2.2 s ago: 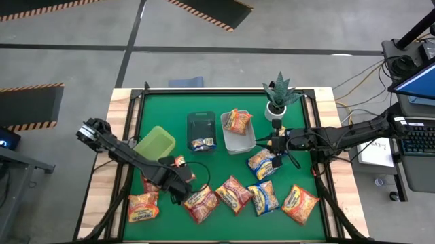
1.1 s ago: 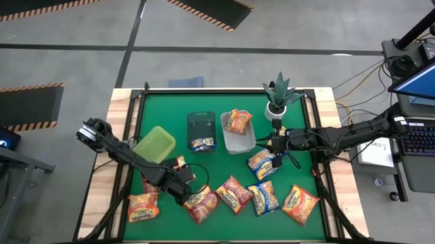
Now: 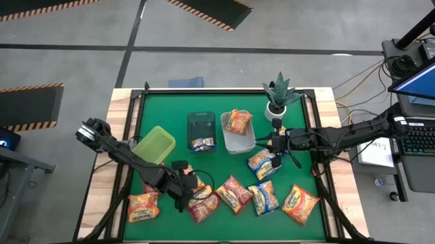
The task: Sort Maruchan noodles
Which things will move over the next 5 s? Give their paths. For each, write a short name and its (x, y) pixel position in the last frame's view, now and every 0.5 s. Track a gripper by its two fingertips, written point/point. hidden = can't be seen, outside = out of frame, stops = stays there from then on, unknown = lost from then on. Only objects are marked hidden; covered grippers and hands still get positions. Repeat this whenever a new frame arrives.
orange noodle packet: (186, 178) (189, 179) (192, 178) (198, 176) (199, 175) (199, 175) (200, 175) (200, 175) (200, 176) (200, 176) (204, 171)
robot's left gripper: (191, 185)/(191, 185) (178, 185)/(178, 185) (186, 176)/(186, 176) (191, 179)/(191, 179) (193, 185)/(193, 185) (190, 183)/(190, 183) (190, 185)/(190, 185) stops
robot's right gripper: (255, 143)/(255, 141) (254, 143)/(254, 140) (253, 153)/(253, 151) (229, 161)/(229, 159) (215, 174)/(216, 172) (211, 175)/(213, 171) (205, 175)/(211, 167) (202, 169)/(210, 161) (197, 174)/(204, 167) (199, 172)/(202, 169) (201, 168)/(201, 168)

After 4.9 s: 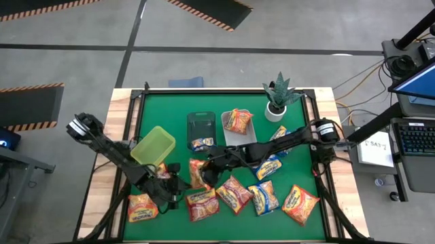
orange noodle packet: (201, 174) (214, 161) (226, 148) (230, 139) (234, 131) (236, 129) (237, 131) (238, 133) stops
robot's left gripper: (191, 187)/(191, 187) (189, 187)/(189, 187) (192, 183)/(192, 183) (198, 166)/(198, 166) (199, 161)/(199, 161) stops
robot's right gripper: (200, 169)/(201, 167) (209, 164)/(209, 164) (232, 142)/(232, 142) (244, 124)/(244, 123) (238, 125)/(238, 124) (236, 126)/(237, 121) (242, 122)/(244, 116) (244, 125)/(245, 123) (242, 130)/(242, 130) (239, 140)/(239, 140) (240, 126)/(240, 125)

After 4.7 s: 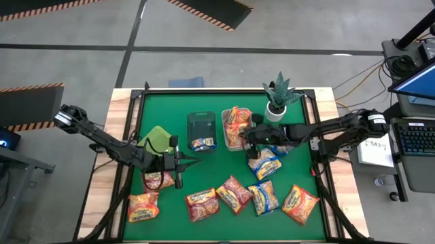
orange noodle packet: (237, 134) (236, 134) (236, 134) (235, 134) (235, 134) (235, 134) (234, 133) (234, 133) (234, 140) (235, 143) (236, 144)
robot's right gripper: (238, 134)/(238, 134) (239, 130)/(240, 125) (240, 131)/(241, 123) (238, 127)/(238, 127) (238, 131)/(238, 130) (238, 131)/(239, 121) (238, 132)/(238, 126) (237, 129)/(237, 129) (235, 144)/(235, 144) (239, 150)/(239, 150) (240, 154)/(240, 151)

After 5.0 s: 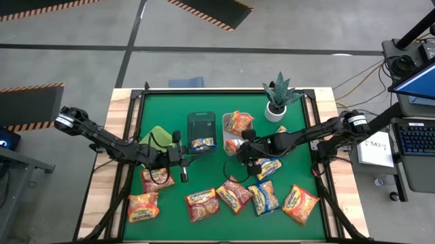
dark red noodle packet: (157, 180) (157, 180) (157, 180) (157, 180) (157, 180) (156, 180) (155, 180) (156, 179) (164, 161) (171, 139) (165, 125)
robot's left gripper: (204, 152)/(204, 152) (204, 152)/(204, 152) (206, 151)/(206, 151) (189, 166)/(189, 166) (170, 187)/(171, 188) (165, 179)/(168, 185) (162, 175)/(167, 183) (165, 179)/(166, 181) (169, 173)/(169, 173) (173, 135)/(173, 135) (164, 125)/(164, 125)
robot's right gripper: (240, 154)/(240, 151) (241, 156)/(240, 149) (247, 152)/(247, 145) (243, 149)/(243, 143) stops

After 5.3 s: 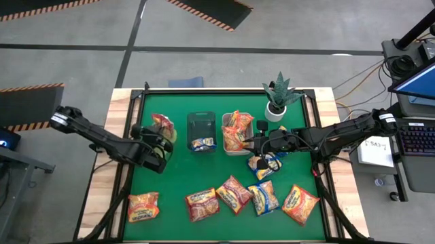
robot's left gripper: (164, 126)/(164, 126) (163, 127)/(164, 128) (162, 128)/(165, 129) (171, 128)/(175, 131) (187, 135)/(190, 139) (199, 142)/(201, 147) (201, 140)/(202, 146) (211, 152)/(211, 157) (197, 143)/(197, 147) stops
robot's right gripper: (242, 147)/(242, 142) (242, 147)/(242, 142) (242, 147)/(242, 142) (242, 147)/(242, 142) (246, 155)/(247, 151) (259, 171)/(259, 169) (253, 179)/(254, 177) (267, 177)/(268, 175) (259, 177)/(266, 170) (253, 174)/(261, 166) (256, 171)/(259, 168)

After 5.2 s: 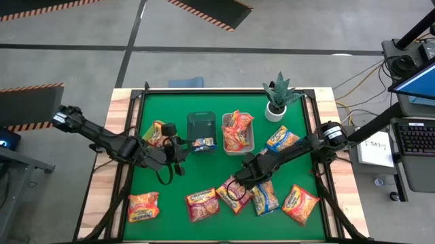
blue noodle packet: (262, 162) (256, 165) (233, 162) (213, 136) (207, 132) (205, 132) (203, 133) (202, 132) stops
robot's left gripper: (196, 141)/(197, 145) (197, 140)/(198, 144) (198, 144)/(199, 148) (184, 129)/(185, 133) (174, 124)/(176, 128) (176, 125)/(178, 129) (176, 125)/(178, 129) (176, 125)/(178, 129) (176, 125)/(178, 129) (177, 125)/(179, 129) (192, 135)/(193, 139)
robot's right gripper: (257, 170)/(258, 169) (254, 173)/(254, 172) (236, 165)/(236, 164) (217, 137)/(217, 136) (205, 131)/(205, 131) (206, 137)/(206, 137) (207, 139)/(205, 134) (201, 118)/(201, 115) (202, 124)/(202, 124) (208, 131)/(208, 131) (229, 163)/(229, 163)

